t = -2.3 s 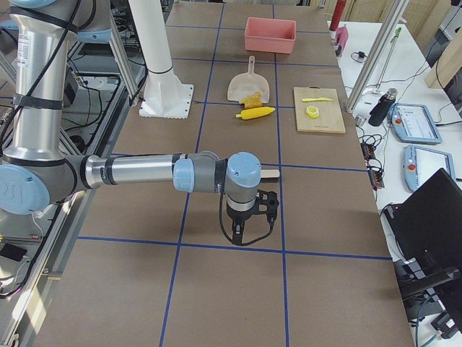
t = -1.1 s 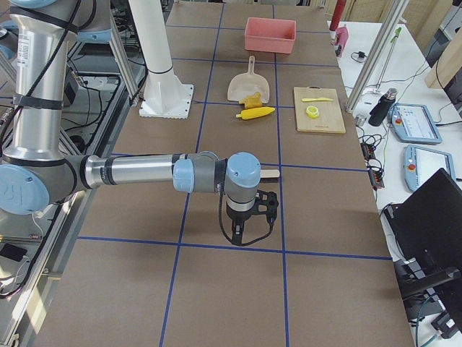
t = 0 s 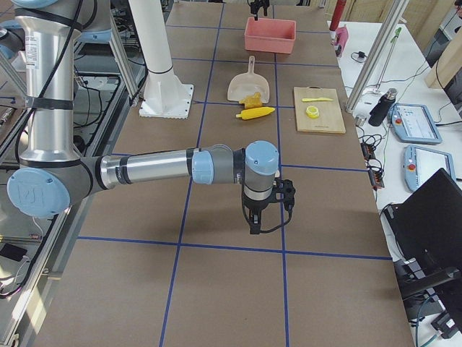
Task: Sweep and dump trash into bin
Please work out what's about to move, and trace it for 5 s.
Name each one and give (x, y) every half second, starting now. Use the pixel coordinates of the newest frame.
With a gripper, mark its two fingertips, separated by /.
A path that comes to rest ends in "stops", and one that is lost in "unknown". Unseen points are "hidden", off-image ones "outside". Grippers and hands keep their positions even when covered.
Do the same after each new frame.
beige hand brush: hidden hidden (253, 174) (253, 174) (253, 174) (253, 174) (253, 174) (255, 172) (261, 164) (268, 149) (261, 136)
robot's left gripper: (264, 17)/(255, 22) (263, 30)/(250, 33) (266, 44)/(252, 46) (265, 51)/(250, 53) (262, 60)/(248, 61) (261, 65)/(247, 66) stops
robot's right gripper: (253, 206)/(253, 231) (259, 179)/(259, 201) (249, 160)/(252, 179) (239, 158)/(241, 176) (234, 164)/(236, 180) (228, 164)/(230, 180) (226, 169)/(227, 179) (227, 172)/(228, 177) (233, 165)/(234, 170) (241, 149)/(241, 153) (240, 134)/(241, 139)

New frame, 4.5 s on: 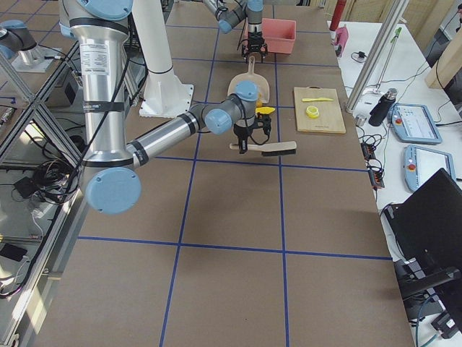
beige hand brush: (269, 148) (261, 135) (255, 126) (251, 121) (249, 117) (248, 113) (247, 103) (247, 95) (246, 90) (246, 88) (251, 99)
yellow corn cob: (256, 113) (256, 113) (256, 113) (256, 112) (256, 111) (256, 109) (254, 99) (253, 91) stops
tan ginger root: (250, 98) (250, 98) (250, 98) (250, 98) (250, 98) (249, 97) (245, 90) (242, 83) (246, 82) stops
brown potato: (253, 104) (253, 104) (253, 104) (253, 104) (253, 103) (253, 102) (255, 92) (257, 84) (260, 83) stops
robot's right gripper: (241, 148)/(242, 152) (240, 134)/(240, 138) (229, 126)/(230, 129) (227, 122)/(228, 125) (225, 118)/(225, 121) (224, 113)/(224, 116) (225, 103)/(226, 107) (224, 95)/(225, 98) (224, 88)/(225, 91) (223, 86)/(223, 90) (226, 91)/(226, 95)

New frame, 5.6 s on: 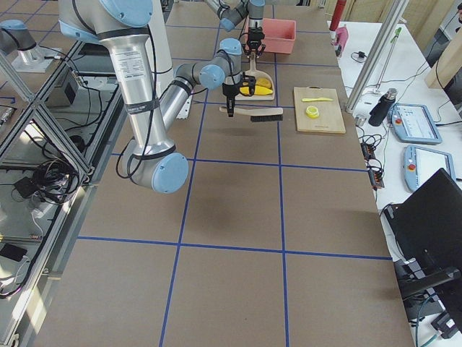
beige hand brush: (257, 113) (253, 133) (249, 152) (242, 159) (237, 160) (232, 160) (228, 160) (225, 160) (223, 160) (223, 160) hidden
beige dustpan: (255, 83) (255, 83) (256, 83) (256, 83) (256, 83) (256, 83) (256, 83) (257, 83) (259, 80) (262, 76) (266, 60)
yellow corn cob: (255, 90) (255, 91) (256, 91) (256, 91) (256, 91) (256, 91) (256, 91) (257, 92) (259, 89) (262, 84) (266, 67)
tan ginger root: (249, 82) (249, 83) (249, 83) (249, 83) (249, 83) (249, 83) (250, 83) (250, 84) (253, 81) (257, 77) (260, 61)
brown potato: (263, 83) (264, 84) (264, 85) (264, 85) (264, 85) (264, 85) (265, 85) (265, 85) (268, 82) (271, 77) (273, 61)
robot's left gripper: (252, 64)/(251, 64) (252, 64)/(252, 64) (253, 65)/(252, 65) (254, 66)/(252, 66) (256, 66)/(249, 66) (258, 65)/(247, 65) (258, 65)/(247, 65) (255, 66)/(250, 66) (253, 65)/(253, 65) (255, 62)/(255, 62) (264, 46)/(264, 46)
robot's right gripper: (231, 113)/(231, 117) (227, 135)/(227, 139) (221, 150)/(221, 154) (214, 155)/(214, 159) (211, 157)/(210, 161) (206, 156)/(205, 160) (203, 156)/(202, 160) (203, 152)/(201, 163) (206, 146)/(204, 161) (223, 141)/(220, 158) (242, 154)/(242, 173)

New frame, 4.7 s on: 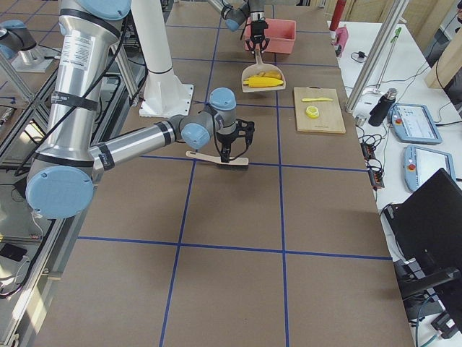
beige dustpan: (263, 74) (267, 54) (271, 33) (275, 12) (273, 8) (271, 5) (270, 6) (270, 6) (267, 18) (263, 37) (258, 56)
yellow corn cob: (263, 82) (268, 60) (272, 38) (276, 16) (275, 13) (273, 10) hidden hidden hidden hidden hidden
tan ginger root: (258, 75) (261, 54) (264, 33) (268, 11) (266, 7) (264, 4) hidden hidden hidden hidden hidden
brown potato: (272, 76) (274, 53) (276, 31) (278, 8) (276, 5) (274, 3) (275, 16) (276, 29) (276, 34) stops
robot's left gripper: (257, 60)/(257, 60) (267, 37)/(267, 37) (263, 12)/(263, 12) outside outside outside outside outside outside (259, 15)/(259, 15) (258, 43)/(257, 43)
robot's right gripper: (229, 144)/(226, 162) (246, 161)/(248, 180) (251, 178)/(253, 199) (260, 195)/(263, 217) (266, 209)/(268, 233) (269, 214)/(270, 238) (266, 218)/(268, 244) (264, 223)/(265, 249) (262, 224)/(263, 251) (262, 225)/(262, 251) (260, 228)/(259, 254)

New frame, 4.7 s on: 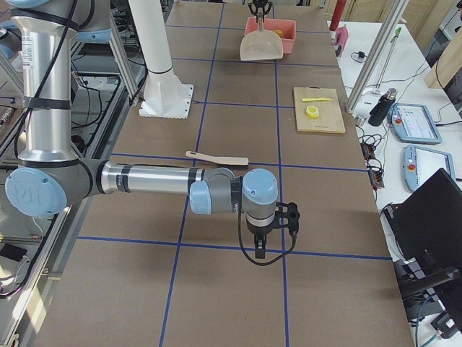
beige dustpan: (261, 43) (256, 63) (252, 80) (252, 82) stops
robot's left gripper: (259, 24)/(259, 24) (256, 50)/(256, 51) (251, 62)/(250, 62) (251, 63)/(250, 63) (251, 65)/(251, 65) (254, 66)/(250, 66) (263, 54)/(249, 55) (268, 24)/(256, 28) (265, 10)/(258, 15) (264, 5)/(260, 11) (261, 3)/(260, 9)

